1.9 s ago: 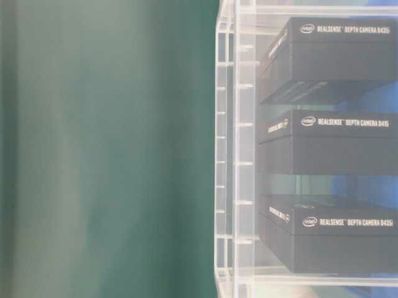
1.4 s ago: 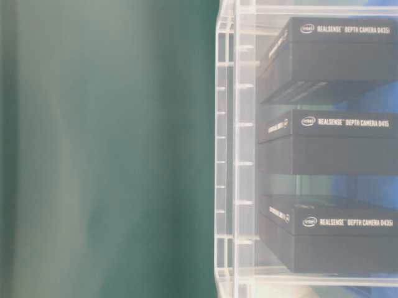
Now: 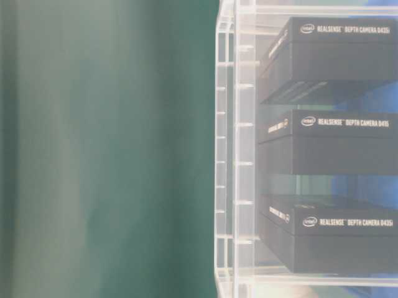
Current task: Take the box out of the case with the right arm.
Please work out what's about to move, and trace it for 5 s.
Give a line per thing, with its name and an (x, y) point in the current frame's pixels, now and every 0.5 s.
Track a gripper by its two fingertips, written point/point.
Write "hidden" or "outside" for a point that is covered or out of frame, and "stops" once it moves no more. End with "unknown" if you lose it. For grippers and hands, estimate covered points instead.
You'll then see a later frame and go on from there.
robot's right gripper: outside outside outside outside outside outside outside outside outside outside (172, 121)/(175, 49)

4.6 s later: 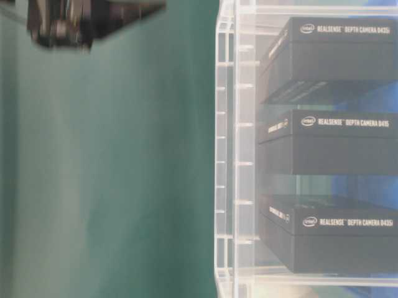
robot's right gripper: (164, 21)/outside (175, 145)/(179, 72) (179, 186)/(186, 112) (179, 186)/(186, 112) (179, 186)/(186, 112) (179, 186)/(186, 112) (181, 186)/(188, 113) (223, 189)/(227, 116) (267, 185)/(271, 112) (300, 190)/(302, 115) (301, 180)/(303, 126)

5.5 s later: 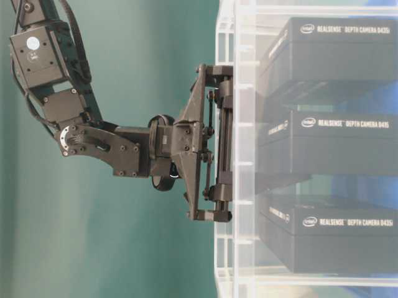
black RealSense D415 box: (330, 143) (288, 142) (189, 146) (156, 142) (149, 141) (148, 143) (147, 142) (147, 142) (139, 140) (121, 136) (106, 125)
robot's right gripper: (301, 175)/(303, 121) (259, 175)/(258, 121) (160, 177)/(160, 124) (136, 171)/(136, 118) (135, 171)/(136, 118) (135, 172)/(136, 118) (135, 173)/(135, 119) (135, 173)/(135, 119) (134, 173)/(135, 118) (123, 181)/(122, 110) (97, 170)/(98, 67)

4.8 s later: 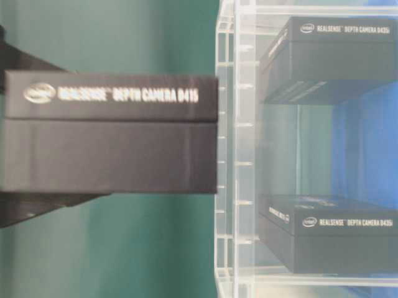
black RealSense D415 box: (110, 133) (100, 113) (104, 104) (246, 134) (371, 132) (396, 133) (392, 137) (389, 140) stops
robot's right gripper: (108, 180)/(108, 91) (94, 170)/(96, 65) (94, 171)/(97, 67) (204, 198)/(203, 91) (396, 181)/(395, 75) outside outside outside (374, 209)/(381, 63) (247, 189)/(250, 52) (196, 63)/outside

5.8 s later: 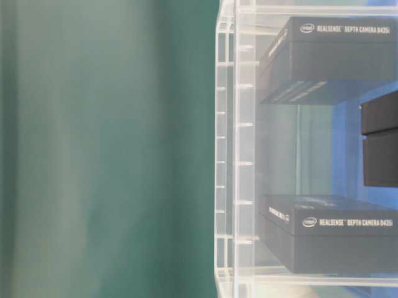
robot's right gripper: outside outside outside outside outside outside (183, 81)/(190, 11) (182, 212)/(195, 142) (201, 263)/(215, 191) (201, 260)/(215, 188) (201, 260)/(215, 188)

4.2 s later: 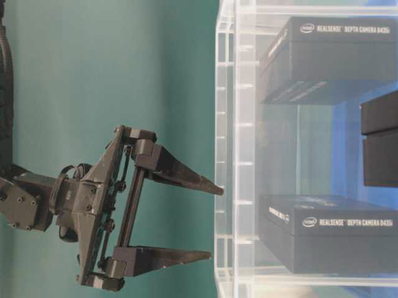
black RealSense D435i box: (330, 234) (330, 234) (330, 234) (330, 234) (330, 234) (330, 234) (330, 234) (330, 234) (316, 233) (301, 232) (289, 231)
robot's right gripper: (202, 260)/(216, 188) (202, 260)/(215, 188) (202, 260)/(215, 188) (202, 260)/(216, 188) (218, 261)/(229, 189) (256, 264)/(264, 192) (292, 265)/(297, 193) (293, 267)/(299, 194) (294, 258)/(300, 201) (294, 256)/(299, 199) (232, 255)/(236, 198)

